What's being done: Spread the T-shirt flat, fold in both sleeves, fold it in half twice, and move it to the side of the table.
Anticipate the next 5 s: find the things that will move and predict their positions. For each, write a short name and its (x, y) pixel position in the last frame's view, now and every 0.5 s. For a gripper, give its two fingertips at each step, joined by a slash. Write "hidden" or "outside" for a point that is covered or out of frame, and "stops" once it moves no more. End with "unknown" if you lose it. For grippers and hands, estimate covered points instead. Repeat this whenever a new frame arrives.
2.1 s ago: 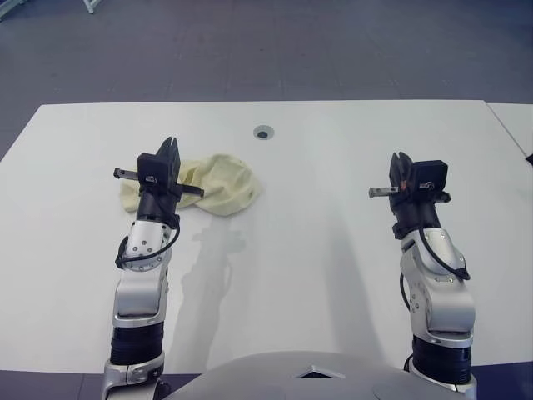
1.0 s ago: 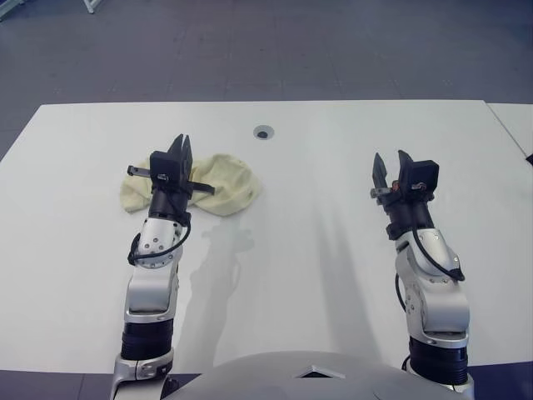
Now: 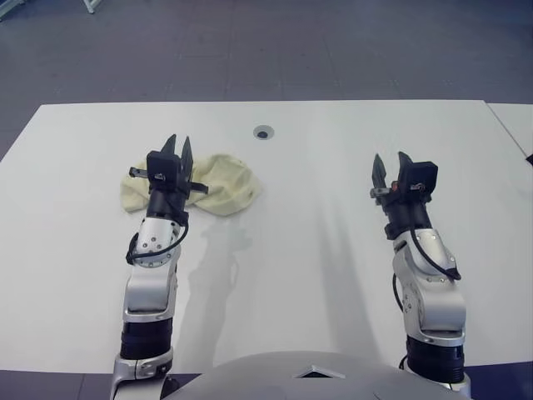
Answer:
pale yellow T-shirt: (193, 184) (193, 184) (204, 185) (222, 187) (256, 190) (278, 192) (314, 204) (318, 221) (308, 228) (304, 236) (299, 245)
left gripper: (175, 133)/(187, 136) (119, 127)/(157, 133) (133, 144)/(174, 158) (176, 163)/(212, 188) (247, 166)/(270, 204) (242, 156)/(259, 196) (266, 166)/(270, 206) (271, 164)/(275, 205) (259, 128)/(272, 172) (257, 126)/(272, 171) (255, 124)/(272, 170)
right gripper: (376, 153)/(399, 152) (363, 155)/(407, 151) (354, 156)/(406, 142) (350, 159)/(403, 132) (355, 169)/(399, 128) (349, 180)/(392, 141) (359, 188)/(400, 151) (374, 195)/(411, 160) (354, 227)/(374, 191) (344, 225)/(358, 196) (335, 223)/(342, 201)

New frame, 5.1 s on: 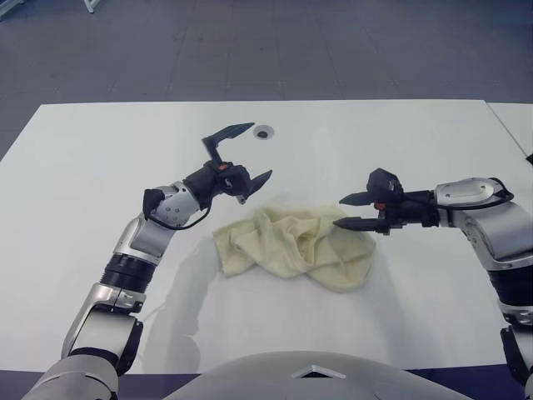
left gripper: (255, 123)/(272, 170) (258, 129)/(274, 175) (262, 134)/(275, 181) (255, 128)/(270, 176) (253, 129)/(268, 177) (254, 132)/(269, 179) (254, 134)/(269, 181) (254, 136)/(269, 183) (254, 138)/(269, 184) (254, 138)/(269, 184) (257, 130)/(273, 179)
right gripper: (333, 223)/(339, 202) (328, 226)/(333, 210) (323, 229)/(326, 218) (326, 226)/(329, 218) (329, 230)/(333, 221) (332, 236)/(337, 225) (335, 242)/(340, 228) (335, 243)/(339, 229) (335, 242)/(337, 229) (338, 241)/(339, 232) (344, 227)/(342, 221)

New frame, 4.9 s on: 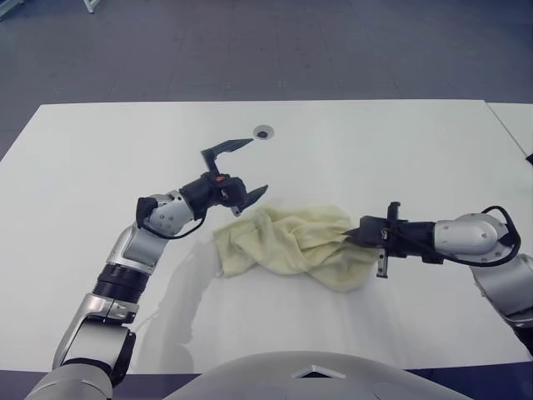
pale yellow T-shirt: (299, 246) (308, 231) (305, 236) (303, 240) (300, 245) (305, 230) (313, 160) (306, 98) (306, 91) (302, 201) (293, 280)
left gripper: (254, 138)/(269, 185) (270, 99)/(289, 155) (277, 142)/(288, 183) (285, 186)/(288, 211) (292, 229)/(287, 239) (278, 196)/(278, 202) (254, 91)/(255, 96) (246, 37)/(246, 42) (229, 53)/(229, 59) (234, 246)/(232, 251) (225, 324)/(221, 335)
right gripper: (343, 239)/(342, 233) (346, 180)/(341, 171) (346, 198)/(340, 189) (345, 215)/(339, 206) (344, 233)/(337, 224) (349, 210)/(344, 202) (368, 103)/(367, 95) (355, 23)/(355, 15) (360, 11)/(362, 4) (366, 249)/(365, 244) (378, 348)/(373, 336)

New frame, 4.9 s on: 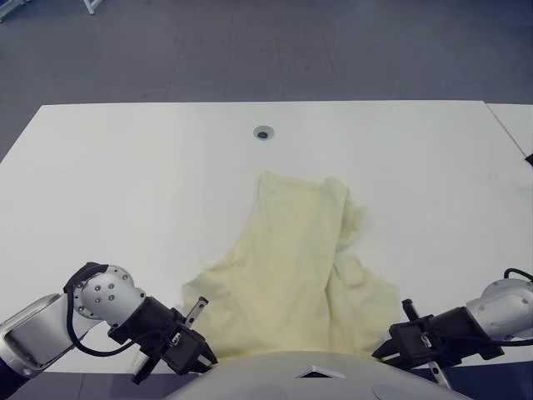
pale yellow T-shirt: (294, 279) (290, 282) (290, 282) (303, 267) (295, 262) (295, 262) (295, 262) (295, 264) (296, 262) (295, 252) (295, 241)
left gripper: (217, 362)/(212, 368) (254, 171)/(257, 202) (277, 142)/(289, 180) (232, 135)/(245, 173) (238, 138)/(248, 176) (267, 134)/(269, 177) (259, 148)/(261, 188) (258, 148)/(260, 188) (257, 148)/(260, 188) (250, 140)/(257, 179) (244, 132)/(254, 170)
right gripper: (379, 362)/(372, 355) (376, 290)/(374, 259) (370, 283)/(374, 239) (422, 292)/(430, 245) (371, 178)/(406, 140) (336, 177)/(357, 152) (341, 160)/(369, 136) (331, 215)/(351, 182) (346, 195)/(366, 166) (354, 179)/(386, 152) (362, 164)/(407, 139)

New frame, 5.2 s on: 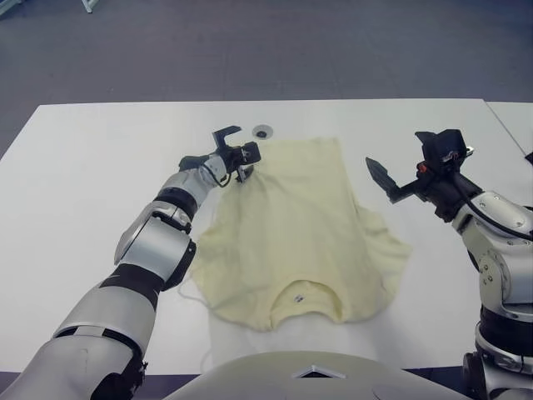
left gripper: (242, 128)/(253, 167) (191, 96)/(224, 137) (134, 238)/(175, 249) (169, 258)/(187, 261) (192, 256)/(197, 257) (213, 250)/(216, 251) (251, 249)/(255, 253) (261, 254)/(267, 266) (233, 262)/(244, 293) (224, 242)/(239, 276) (214, 221)/(235, 258)
right gripper: (366, 157)/(415, 133) (386, 222)/(428, 219) (396, 249)/(428, 258) (397, 241)/(411, 244) (395, 242)/(396, 238) (392, 237)/(391, 232) (385, 236)/(384, 231) (371, 234)/(371, 230) (349, 227)/(351, 223) (349, 226)/(359, 220) (348, 226)/(367, 217)

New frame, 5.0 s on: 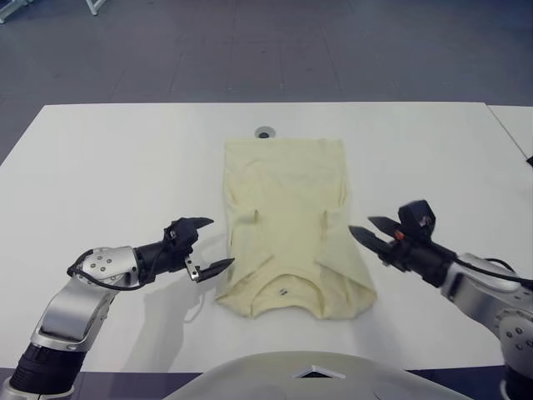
pale yellow T-shirt: (291, 230) (286, 231) (284, 233) (283, 234) (282, 234) (283, 234) (284, 234) (285, 234) (281, 256) (279, 273) (281, 276)
left gripper: (214, 221)/(235, 258) (220, 226)/(236, 267) (206, 208)/(230, 246) (202, 225)/(215, 264) (202, 252)/(198, 294) (211, 264)/(207, 295) (218, 280)/(212, 298) (219, 287)/(214, 294) (207, 324)/(202, 331) (197, 344)/(192, 352) (195, 333)/(191, 342)
right gripper: (348, 226)/(367, 217) (356, 272)/(387, 248) (360, 259)/(395, 232) (356, 278)/(381, 242) (350, 308)/(360, 259) (349, 306)/(357, 268) (350, 305)/(357, 275) (358, 306)/(358, 294) (371, 333)/(370, 325) (383, 351)/(386, 342) (391, 347)/(396, 337)

